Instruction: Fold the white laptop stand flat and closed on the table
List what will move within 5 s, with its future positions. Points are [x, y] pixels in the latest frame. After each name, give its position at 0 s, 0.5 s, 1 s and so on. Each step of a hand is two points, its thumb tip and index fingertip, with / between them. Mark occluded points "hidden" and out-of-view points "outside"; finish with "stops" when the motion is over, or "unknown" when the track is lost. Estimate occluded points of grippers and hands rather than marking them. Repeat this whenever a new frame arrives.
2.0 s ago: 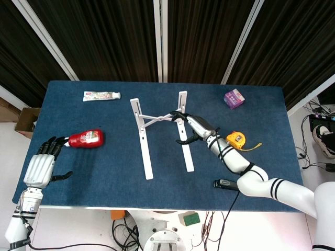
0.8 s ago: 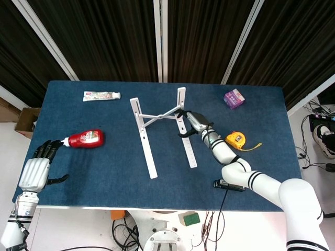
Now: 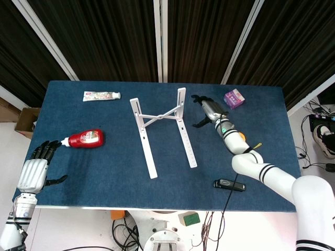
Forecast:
white laptop stand: [164, 131] [160, 140] [161, 145] [163, 152] [162, 151] [161, 149] [160, 145] [160, 145] [160, 145] [160, 145] [162, 151]
left robot hand: [68, 176]/[61, 143] [66, 177]/[60, 144] [70, 176]/[63, 142] [72, 177]/[67, 142] [88, 171]/[87, 138] [110, 164]/[113, 131] [123, 163]/[128, 132] [132, 167]/[138, 136] [135, 162]/[139, 133] [115, 165]/[118, 134] [87, 166]/[87, 134]
right robot hand: [192, 125]/[193, 101] [172, 133]/[178, 110] [174, 141]/[172, 123] [184, 152]/[181, 134] [186, 151]/[181, 127] [176, 132]/[175, 106] [172, 114]/[175, 90] [171, 112]/[174, 89] [171, 115]/[174, 91] [176, 132]/[175, 108] [196, 164]/[189, 140]

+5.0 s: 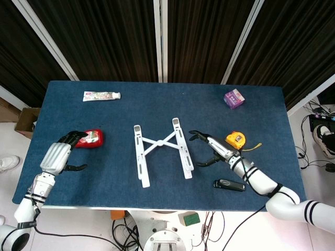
left robot hand: [87, 166]/[87, 134] [103, 154]/[109, 125] [124, 146]/[134, 118] [129, 145]/[138, 118] [132, 143]/[141, 120] [134, 146]/[145, 122] [139, 152]/[152, 127] [139, 156]/[151, 130] [122, 157]/[128, 126] [106, 161]/[107, 127] [98, 163]/[96, 130]
right robot hand: [196, 164]/[189, 140] [202, 168]/[188, 140] [197, 168]/[186, 153] [197, 165]/[187, 152] [193, 164]/[183, 152] [187, 165]/[177, 153] [183, 167]/[172, 154] [180, 168]/[167, 154] [179, 173]/[155, 156] [175, 172]/[147, 159] [170, 172]/[141, 162]

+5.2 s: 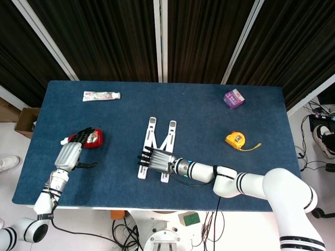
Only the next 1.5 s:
left robot hand: [97, 163]/[95, 130] [96, 164]/[93, 130] [86, 164]/[83, 130] [72, 163]/[69, 128]
right robot hand: [169, 173]/[138, 163] [162, 170]/[137, 161] [165, 167]/[145, 155] [175, 166]/[152, 147]

